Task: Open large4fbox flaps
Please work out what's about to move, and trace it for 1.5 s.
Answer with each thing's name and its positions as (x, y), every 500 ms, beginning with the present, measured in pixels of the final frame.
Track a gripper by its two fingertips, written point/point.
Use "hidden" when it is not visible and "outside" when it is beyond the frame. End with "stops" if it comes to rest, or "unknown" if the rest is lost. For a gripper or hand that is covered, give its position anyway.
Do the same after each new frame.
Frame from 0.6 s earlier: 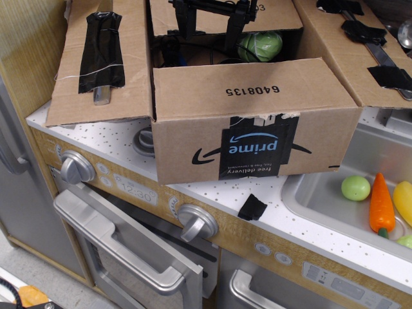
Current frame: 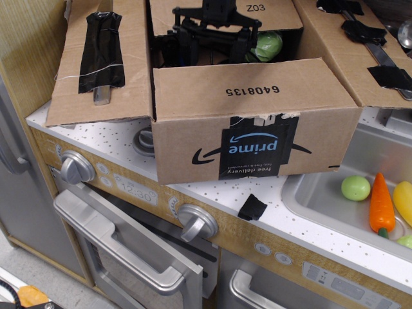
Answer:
cardboard box flap printed 6408135: (248, 89) (250, 86) (256, 76) (263, 66)
black robot gripper: (191, 68)/(233, 73) (198, 76)/(241, 76) (217, 64)/(269, 62) (236, 51)/(297, 48)

